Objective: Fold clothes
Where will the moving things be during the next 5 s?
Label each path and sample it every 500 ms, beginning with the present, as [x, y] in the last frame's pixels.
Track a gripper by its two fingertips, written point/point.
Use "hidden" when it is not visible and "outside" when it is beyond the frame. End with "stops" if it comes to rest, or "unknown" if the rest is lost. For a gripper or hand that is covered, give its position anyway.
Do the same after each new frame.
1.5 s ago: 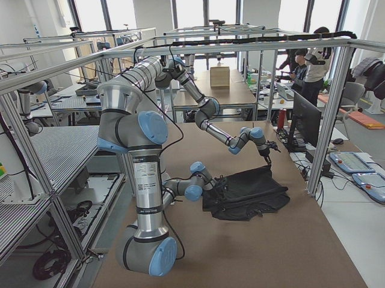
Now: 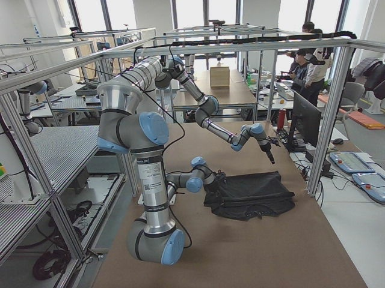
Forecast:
left gripper: [220, 205]/[224, 203] [219, 202]/[223, 200] [218, 199]/[221, 198] [216, 197]/[220, 195] [215, 194]/[218, 192] [216, 196]/[219, 195] [217, 199]/[219, 198] [217, 199]/[219, 198] [217, 198]/[219, 197] [219, 203]/[221, 202] [222, 210]/[223, 209]

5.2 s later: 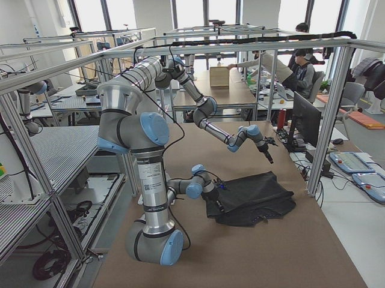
left gripper: [223, 212]/[224, 211] [232, 209]/[234, 208] [242, 209]/[244, 208] [252, 214]/[254, 213] [260, 214]/[262, 213] [263, 208]/[265, 207] [265, 203]/[267, 202] [268, 203]/[270, 202] [271, 203]/[272, 202] [276, 206]/[278, 204] [287, 215]/[289, 214]

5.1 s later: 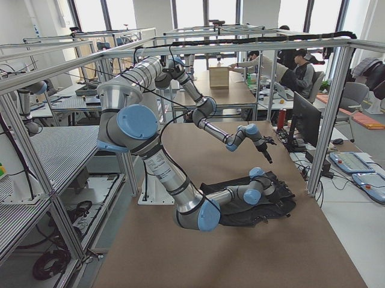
left gripper: [288, 217]/[290, 215] [278, 213]/[280, 212] [267, 209]/[269, 208] [252, 209]/[255, 207] [240, 210]/[244, 208] [234, 215]/[238, 212] [228, 220]/[233, 217] [221, 223]/[226, 221] [212, 226]/[217, 223] [213, 222]/[216, 220] [213, 219]/[216, 217]

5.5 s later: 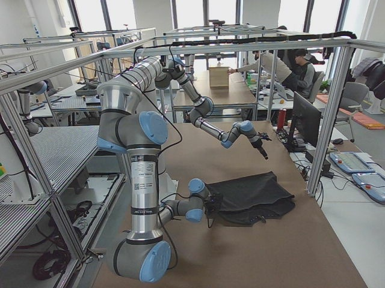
black garment: [250, 199] [243, 200] [237, 200] [237, 200] [237, 200] [237, 200] [237, 200] [236, 199] [237, 199] [241, 199] [246, 199]
left gripper: [214, 215]/[215, 214] [204, 209]/[205, 208] [195, 203]/[196, 202] [195, 203]/[196, 202] [195, 203]/[196, 202] [195, 203]/[196, 202] [194, 203]/[195, 201] [194, 200]/[195, 199] [200, 196]/[202, 195] [215, 190]/[216, 188] [240, 191]/[242, 190]
right gripper: [266, 160]/[268, 158] [247, 163]/[250, 161] [229, 167]/[232, 165] [218, 172]/[221, 170] [207, 176]/[210, 174] [196, 181]/[199, 179] [195, 181]/[197, 179] [194, 176]/[195, 175] [199, 170]/[201, 170] [213, 165]/[214, 164] [236, 165]/[237, 164]

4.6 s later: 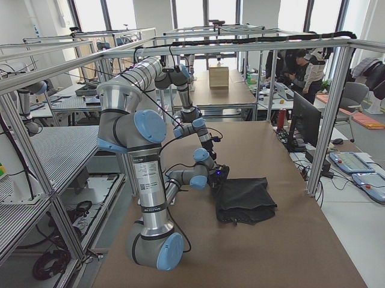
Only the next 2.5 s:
black garment: [242, 199] [247, 199] [253, 200] stops
left gripper: [217, 188]/[218, 187] [245, 192]/[246, 190] [268, 198]/[269, 196] [282, 211]/[284, 209] [298, 229]/[301, 225] [309, 241]/[312, 236]
right gripper: [215, 164]/[217, 163] [240, 165]/[241, 165] [260, 168]/[261, 168] [268, 169]/[269, 168] [269, 161]/[271, 160] [269, 156]/[273, 154]

